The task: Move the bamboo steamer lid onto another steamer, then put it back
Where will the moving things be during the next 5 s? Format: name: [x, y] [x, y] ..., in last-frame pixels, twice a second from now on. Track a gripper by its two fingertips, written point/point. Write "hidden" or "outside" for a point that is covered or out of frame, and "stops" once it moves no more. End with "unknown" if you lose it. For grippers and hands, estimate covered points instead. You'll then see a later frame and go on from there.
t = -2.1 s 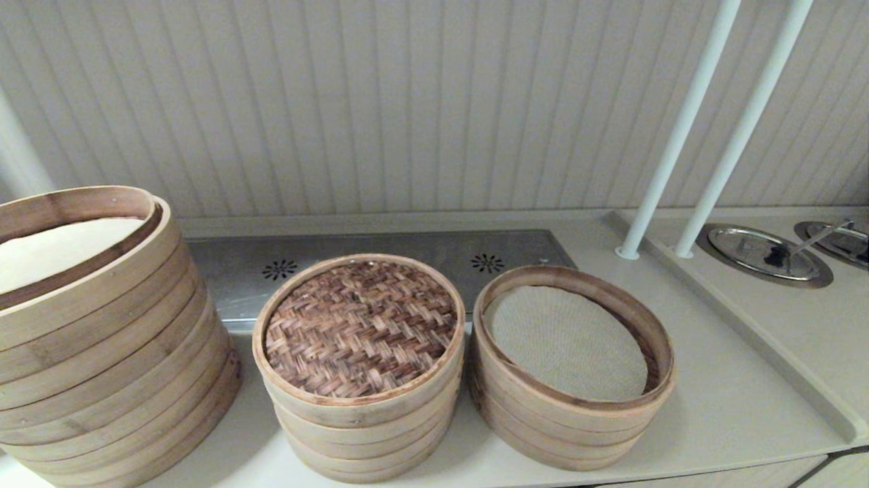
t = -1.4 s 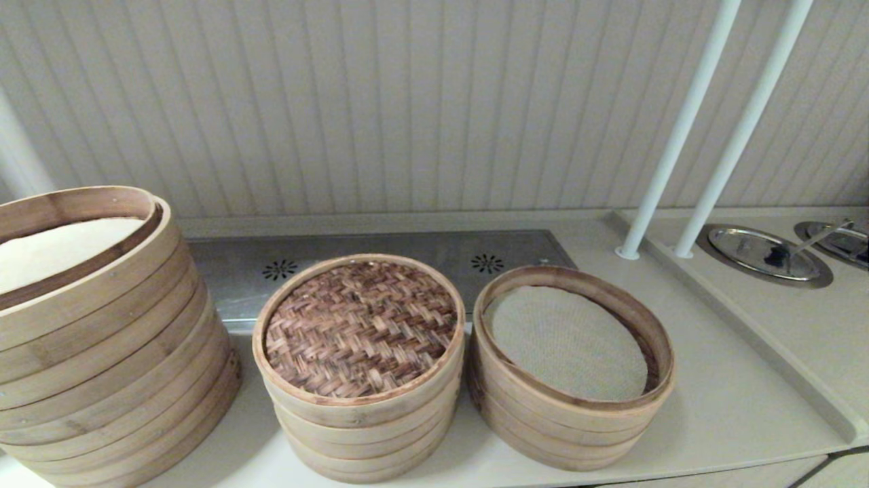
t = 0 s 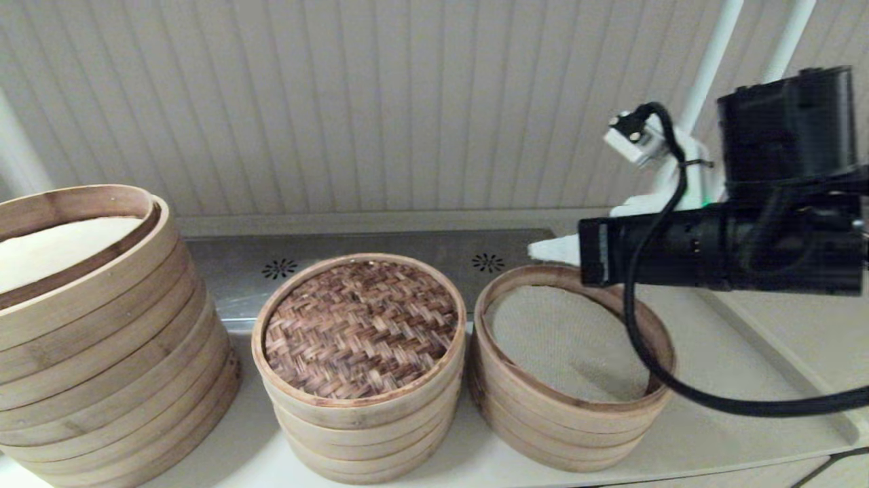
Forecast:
woven bamboo steamer lid: [358, 338] [358, 338] [358, 338] [358, 338] [358, 338] [358, 338] [358, 338] [359, 336] [363, 326] [396, 308] [460, 304]
robot's right gripper: [530, 249]/[532, 249] [439, 286]/[461, 277] [379, 297]/[431, 272] [351, 309]/[412, 278] [334, 309]/[398, 278] [335, 311]/[399, 279] [360, 302]/[370, 296] [363, 297]/[366, 296] [366, 279]/[369, 278] [381, 257]/[385, 256] [473, 243]/[476, 242]

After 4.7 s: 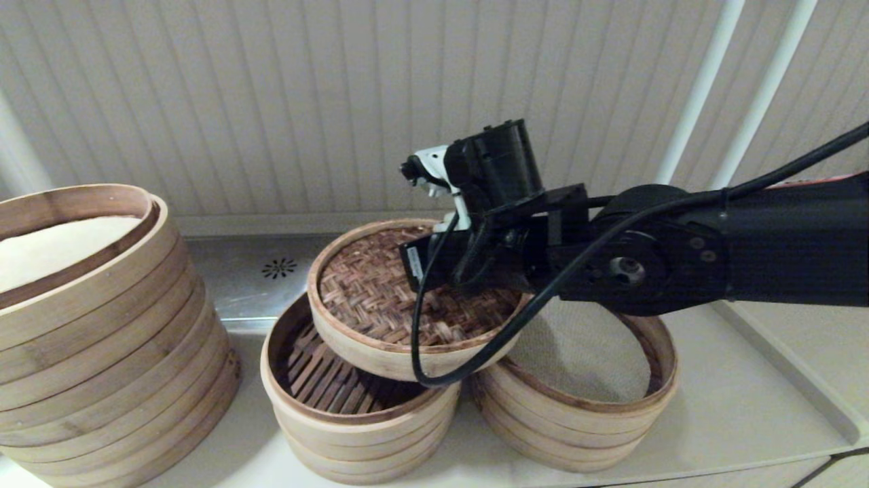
woven bamboo steamer lid: [420, 298] [495, 308] [570, 319] [597, 332] [590, 332] [585, 330] stops
robot's right gripper: [416, 248]/[419, 247] [520, 248]/[523, 247] [587, 271]/[590, 270] [588, 284]/[591, 284] [584, 295]/[587, 294] [576, 281]/[579, 280] [571, 285]/[573, 285] [567, 287]/[574, 286] [563, 277]/[607, 270] [636, 276]/[688, 269] [818, 326]/[821, 325]

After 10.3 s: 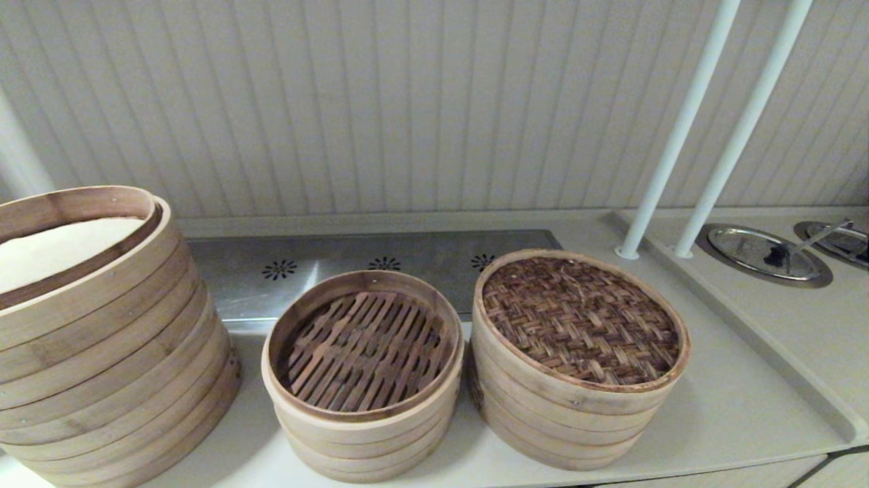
woven bamboo steamer lid: [581, 331] [581, 331] [581, 331] [581, 331] [581, 331] [581, 331] [582, 328] [583, 324] [584, 321] [574, 302] [523, 293]
robot's right gripper: outside [830, 338]/[833, 337] [726, 280]/[728, 279] [614, 283]/[616, 283] [566, 281]/[588, 277] [548, 287]/[595, 277] [556, 288]/[585, 282] [569, 290]/[572, 289] [572, 273]/[575, 272] [574, 250]/[577, 250] [508, 235]/[512, 233]

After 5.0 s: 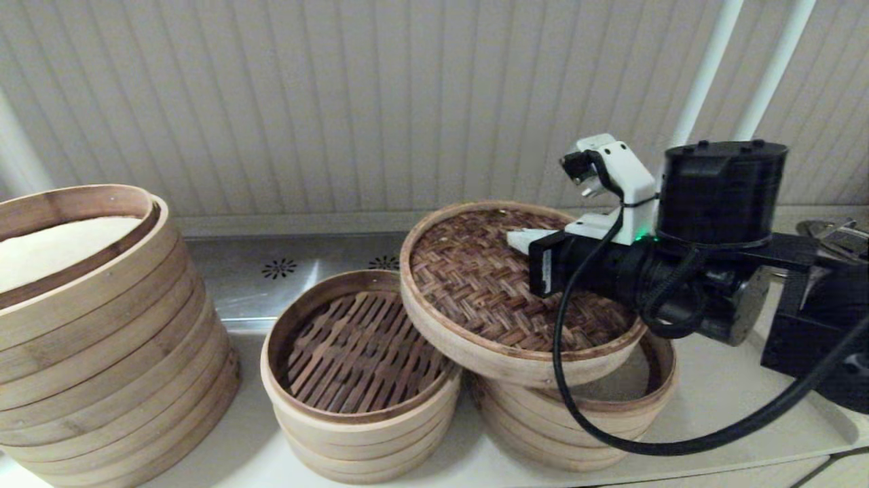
woven bamboo steamer lid: [523, 293] [445, 306] [399, 318] [366, 334] [354, 343] [348, 337] [356, 336] stops
robot's right gripper: [508, 235]/[512, 233] [439, 249]/[442, 248] [390, 266]/[393, 264] [360, 284]/[363, 282] [349, 294]/[352, 293] [345, 285]/[348, 283] [351, 286]/[354, 284] [353, 291]/[356, 289] [352, 291]/[355, 289] [357, 291]/[360, 289] [341, 294]/[376, 272]

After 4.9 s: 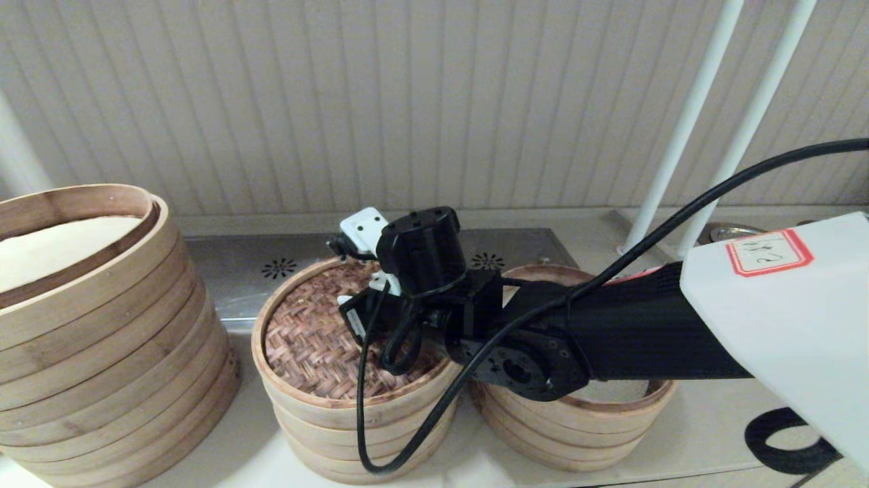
robot's right gripper: [342, 296]/[373, 275] [359, 274]/[410, 245] [508, 246]/[511, 245] [725, 238]/[729, 237] outside outside outside outside outside outside outside

